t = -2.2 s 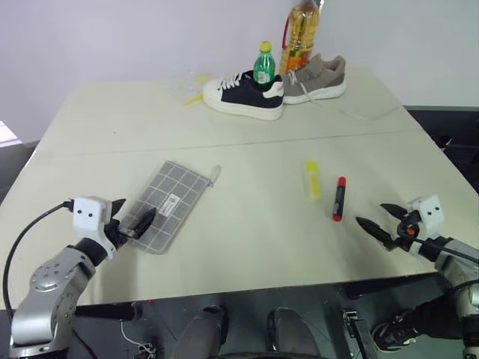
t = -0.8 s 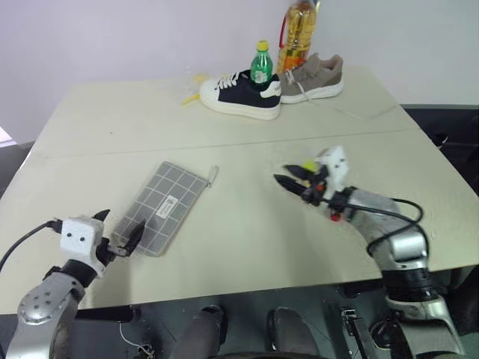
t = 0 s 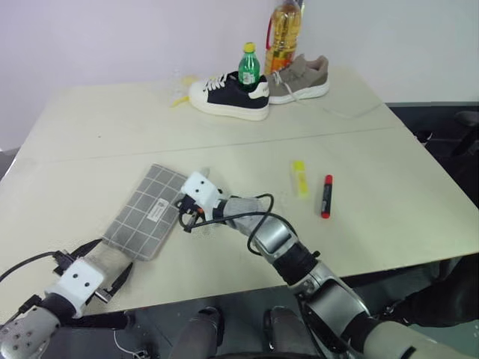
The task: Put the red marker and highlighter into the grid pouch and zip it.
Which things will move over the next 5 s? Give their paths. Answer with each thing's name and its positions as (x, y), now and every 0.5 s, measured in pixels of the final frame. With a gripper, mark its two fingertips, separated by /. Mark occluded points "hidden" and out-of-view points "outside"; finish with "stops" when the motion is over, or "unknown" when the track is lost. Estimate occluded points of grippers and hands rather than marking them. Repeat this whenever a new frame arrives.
gray grid pouch: (147, 212) (148, 212) (149, 211) (179, 196) (212, 183) (220, 189) (222, 184) (234, 173) (237, 167) (229, 164) (231, 166)
left gripper: (103, 239)/(133, 262) (119, 224)/(143, 255) (143, 228)/(150, 243) (171, 217)/(174, 221) (195, 203)/(199, 206) (200, 210)/(205, 215) (208, 206)/(212, 210) (224, 193)/(227, 197) (223, 184)/(226, 189) (214, 182)/(218, 186) (213, 184)/(217, 188)
right gripper: (172, 208)/(176, 202) (169, 215)/(172, 209) (168, 218)/(171, 212) (205, 197)/(216, 183) (243, 179)/(261, 156) (247, 182)/(256, 165) (246, 179)/(249, 175) (236, 194)/(239, 190) (241, 201)/(247, 188) (264, 194)/(274, 170) (289, 185)/(299, 166)

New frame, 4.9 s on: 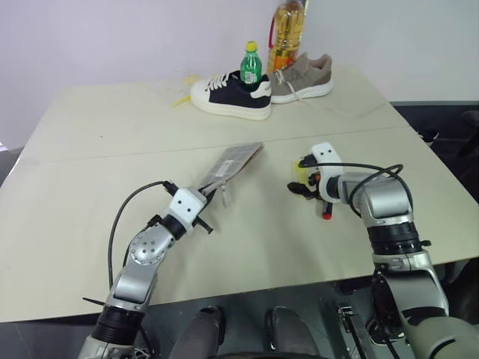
gray grid pouch: (231, 166) (229, 164) (222, 160) (229, 170) (236, 181) (246, 183) (259, 174) (273, 174) (245, 161) (249, 172) (251, 178)
yellow highlighter: (302, 179) (289, 169) (271, 149) (264, 164) (259, 179) (253, 191) hidden hidden hidden hidden hidden
red and black marker: (328, 197) (328, 197) (329, 197) (329, 197) (329, 197) (330, 197) (333, 198) (335, 194) (298, 165) (281, 172) (265, 175)
left gripper: (213, 185)/(216, 188) (211, 181)/(215, 185) (205, 177)/(210, 180) (211, 185)/(215, 189) (217, 195)/(221, 200) (226, 197)/(229, 203) (238, 188)/(241, 193) (250, 185)/(251, 191) (222, 174)/(225, 179) (227, 187)/(229, 191) (229, 192)/(231, 196)
right gripper: (287, 185)/(299, 164) (287, 178)/(294, 165) (273, 159)/(281, 149) (263, 174)/(270, 161) (254, 188)/(260, 173) (256, 194)/(265, 172) (306, 180)/(326, 159) (320, 199)/(331, 184) (299, 170)/(304, 164) (279, 176)/(282, 170) (261, 177)/(265, 165)

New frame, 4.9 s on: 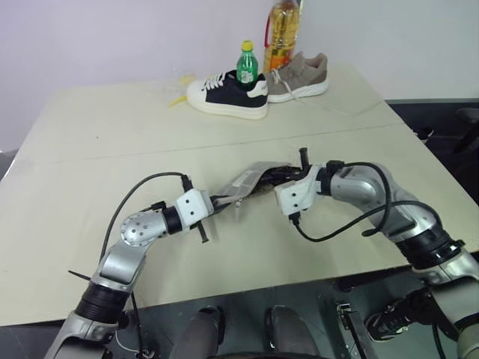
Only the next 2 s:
gray grid pouch: (253, 182) (244, 164) (241, 152) (241, 156) (242, 163)
red and black marker: (268, 178) (254, 165) hidden hidden hidden
left gripper: (231, 197)/(233, 201) (222, 174)/(225, 177) (225, 160)/(229, 162) (222, 167)/(226, 169) (218, 176)/(221, 178)
right gripper: (262, 181)/(264, 174) (255, 163)/(266, 126) (229, 192)/(245, 168) (250, 172)/(261, 157) (283, 146)/(287, 140)

